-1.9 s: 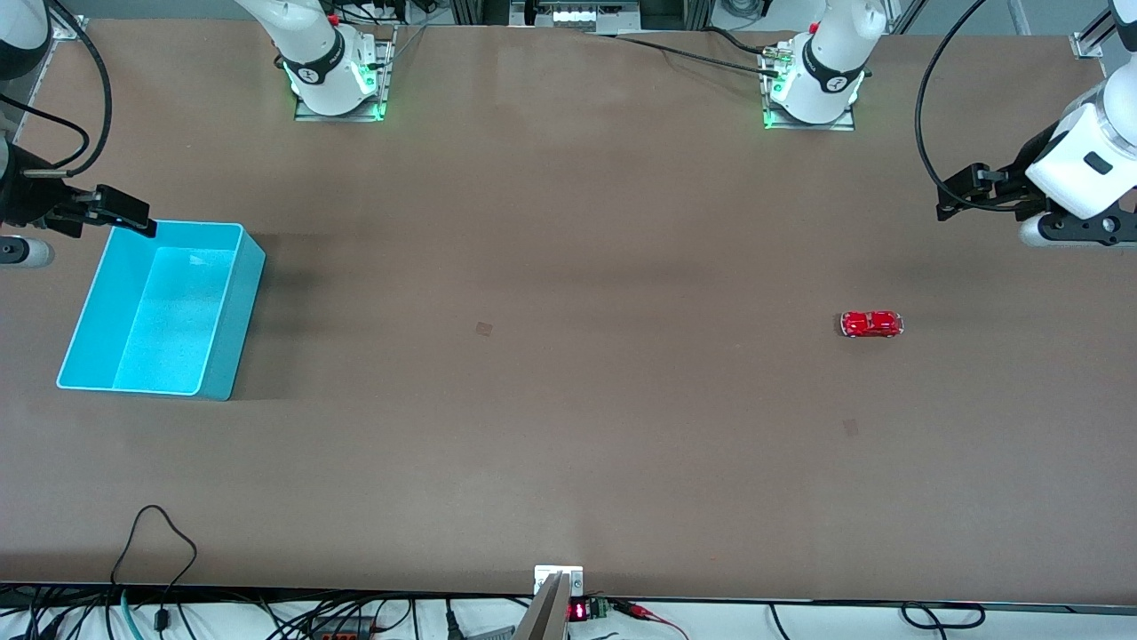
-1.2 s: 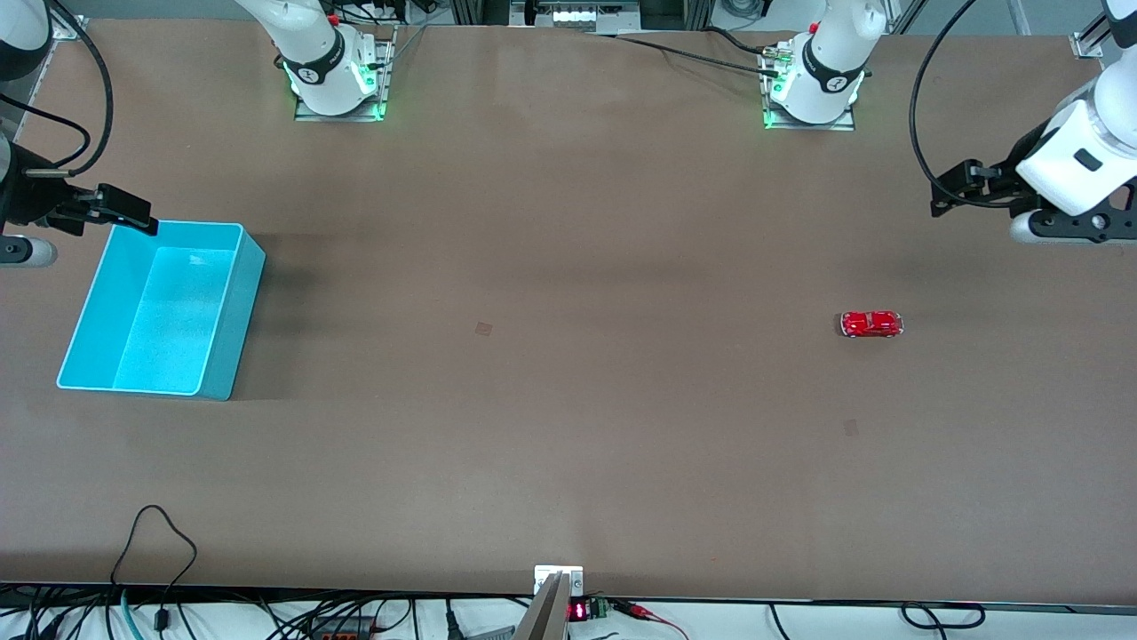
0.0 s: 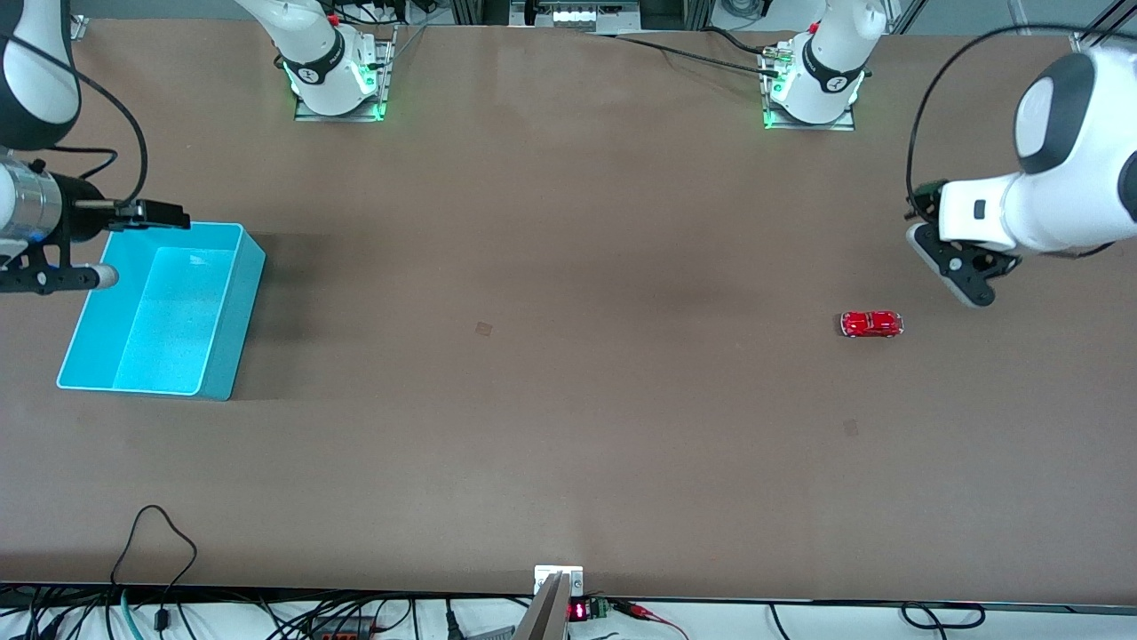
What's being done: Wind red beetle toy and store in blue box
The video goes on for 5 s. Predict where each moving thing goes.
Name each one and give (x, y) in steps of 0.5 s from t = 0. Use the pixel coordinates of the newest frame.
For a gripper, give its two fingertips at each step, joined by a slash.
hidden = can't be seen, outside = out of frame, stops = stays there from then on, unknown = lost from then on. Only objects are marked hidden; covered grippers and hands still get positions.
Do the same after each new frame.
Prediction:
red beetle toy car: (870, 324) (870, 324) (870, 324) (872, 324) (874, 324) (912, 324) (927, 325) (877, 323) (722, 315) (528, 305) (446, 300)
robot's left gripper: (912, 215)/(952, 259) (905, 281)/(925, 327) (886, 296)/(897, 340) (875, 302)/(882, 337) (875, 312)/(879, 331) (916, 313)/(919, 331) (933, 311)/(938, 334) (946, 292)/(954, 338) (960, 259)/(972, 309) (982, 211)/(1001, 266) (972, 197)/(1011, 247)
robot's right gripper: (123, 224)/(184, 222) (116, 258)/(178, 257) (117, 264)/(179, 262) (117, 264)/(179, 262) (117, 264)/(179, 262) (116, 263)/(177, 262) (114, 263)/(175, 261) (112, 263)/(174, 261) stops

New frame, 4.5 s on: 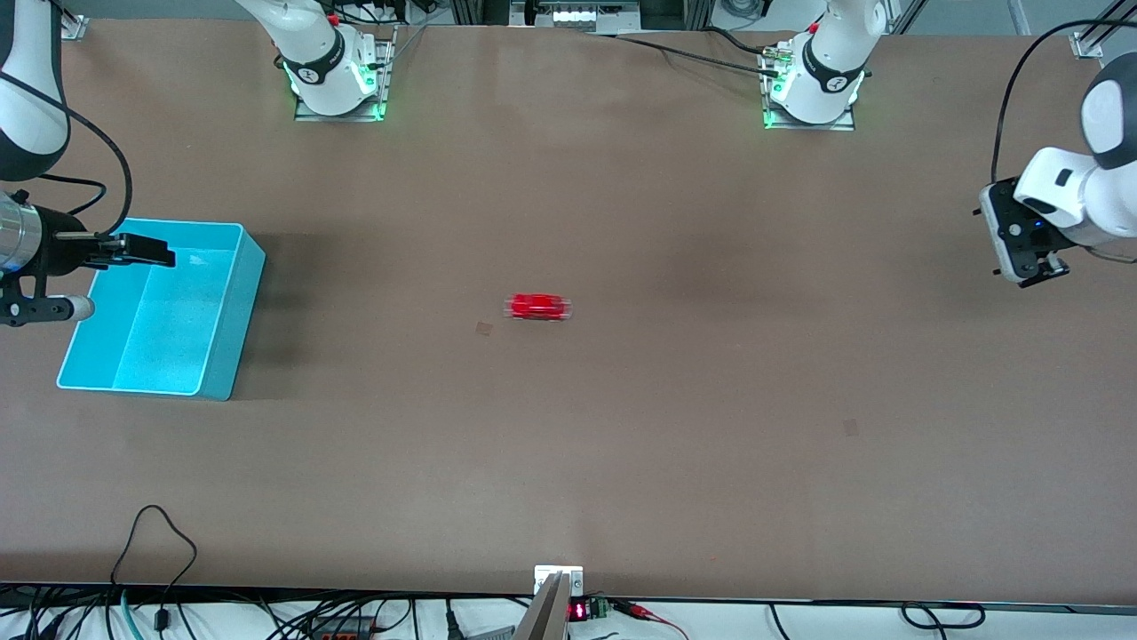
red beetle toy car: (537, 306) (455, 301) (373, 296) (321, 293) (314, 293) (314, 293) (314, 293) (314, 293) (314, 293) (289, 312) (215, 293)
robot's left gripper: (978, 216)/(997, 270) (973, 199)/(1009, 250) (927, 190)/(988, 225) (909, 202)/(978, 219) (932, 216)/(1004, 220) (950, 217)/(1021, 217) (946, 218)/(1017, 218) stops
robot's right gripper: (108, 262)/(169, 259) (104, 262)/(165, 260) (107, 266)/(166, 258) (168, 280)/(221, 258) (250, 290)/(284, 249) (276, 302)/(294, 259) (299, 302)/(311, 260) (310, 307)/(321, 270) (313, 303)/(319, 284) (280, 322)/(298, 308) (200, 296)/(225, 294)

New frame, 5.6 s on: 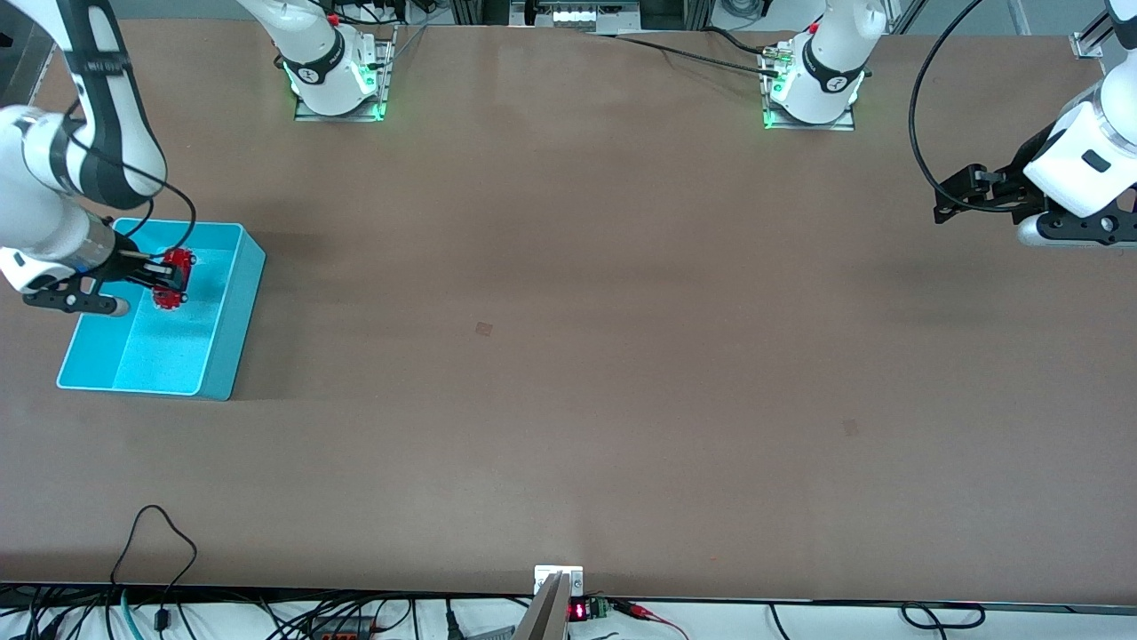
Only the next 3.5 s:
red beetle toy car: (172, 279) (198, 279) stops
robot's right gripper: (155, 284)/(178, 287) (183, 286)/(204, 289) (188, 282)/(208, 285) (179, 279)/(203, 283) (120, 289)/(169, 298) (46, 285)/(107, 294) (2, 231)/(71, 238) (33, 211)/(101, 222)

